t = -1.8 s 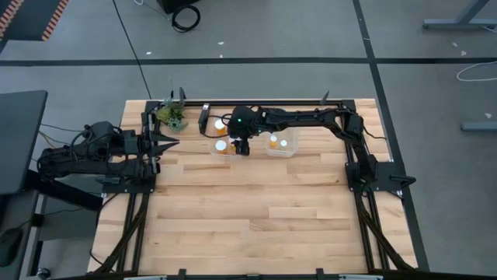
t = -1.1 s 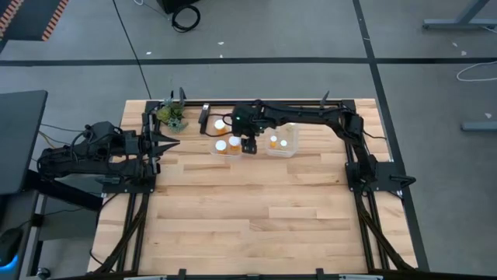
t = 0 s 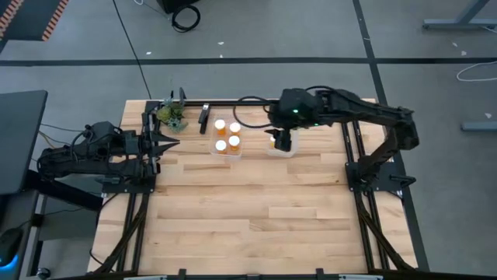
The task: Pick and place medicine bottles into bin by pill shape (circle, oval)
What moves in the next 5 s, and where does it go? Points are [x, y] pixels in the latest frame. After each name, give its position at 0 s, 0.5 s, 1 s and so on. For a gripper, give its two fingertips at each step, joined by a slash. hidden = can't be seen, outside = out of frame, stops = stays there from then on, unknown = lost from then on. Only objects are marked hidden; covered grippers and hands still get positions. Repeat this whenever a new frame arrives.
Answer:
robot's right gripper: [265, 133]/[267, 117] [282, 136]/[285, 120] [287, 144]/[289, 126] [296, 147]/[298, 132] [302, 150]/[305, 136] [306, 148]/[308, 134] [305, 153]/[307, 139] [303, 160]/[305, 147] [304, 162]/[305, 150] [309, 159]/[310, 145] [313, 160]/[314, 146]

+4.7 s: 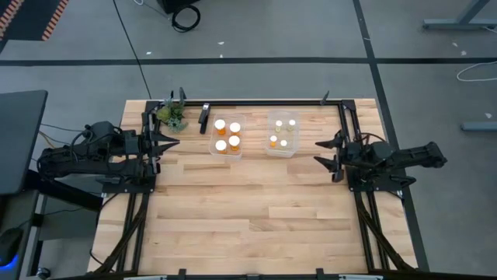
robot's left gripper: [180, 141]/[180, 143] [180, 141]/[180, 143] [179, 141]/[180, 143] [180, 144]/[180, 144] [189, 160]/[189, 160] [186, 160]/[186, 160] [189, 161]/[189, 162] [195, 163]/[195, 163] stops
robot's right gripper: [314, 157]/[315, 144] [312, 163]/[312, 149] stops

